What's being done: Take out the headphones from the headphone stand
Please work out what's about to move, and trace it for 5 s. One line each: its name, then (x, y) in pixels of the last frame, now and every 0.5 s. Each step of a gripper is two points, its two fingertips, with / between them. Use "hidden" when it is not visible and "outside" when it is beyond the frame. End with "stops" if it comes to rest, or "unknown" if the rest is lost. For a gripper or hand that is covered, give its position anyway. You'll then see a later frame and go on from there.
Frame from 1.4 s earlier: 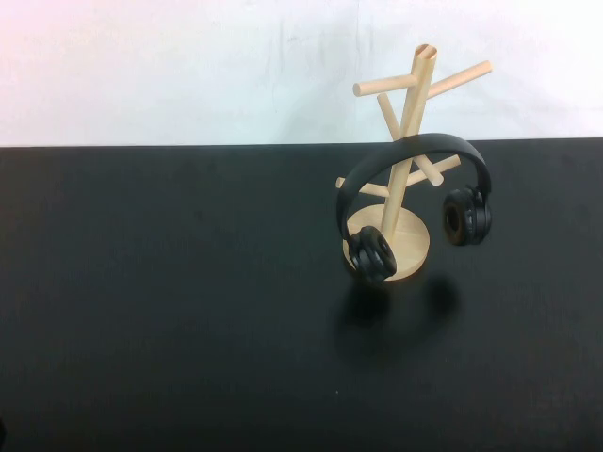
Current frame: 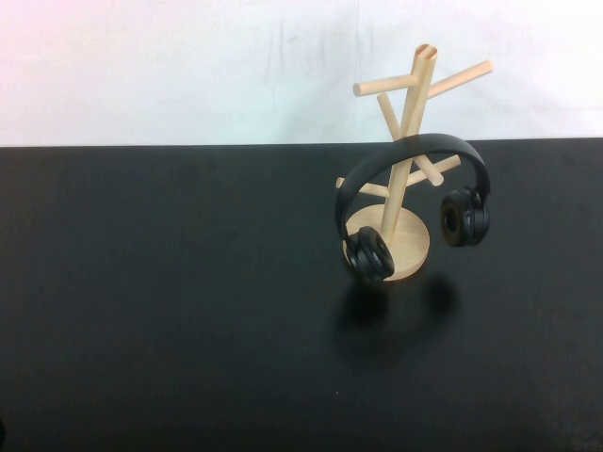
black headphones: (415, 202) (415, 202) (415, 202) (415, 202) (415, 202) (415, 202) (415, 202) (415, 202) (410, 209) (405, 223) (437, 215)
robot's right gripper: outside outside outside outside outside (514, 195)/(557, 161) (480, 193)/(513, 153) (464, 173)/(496, 135) (459, 146)/(460, 145) (466, 149)/(467, 149) outside

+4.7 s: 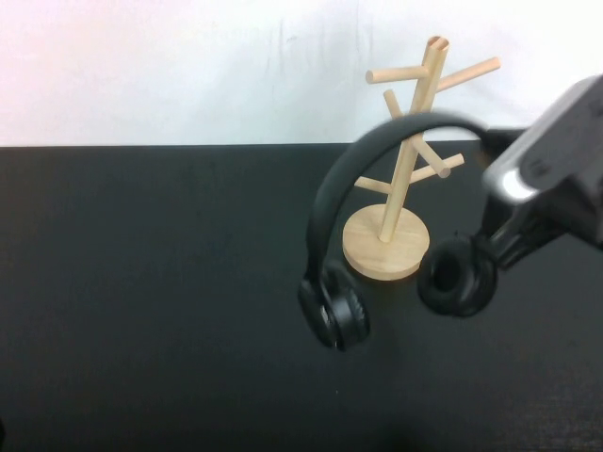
black headphones: (402, 229) (460, 207) (463, 209) (449, 208) (534, 305) (528, 343) (516, 339) stops
robot's right gripper: (486, 146)/(493, 140) outside (550, 96)/(554, 93) (520, 114)/(521, 114) outside (597, 295)/outside (593, 247)/outside outside outside outside outside

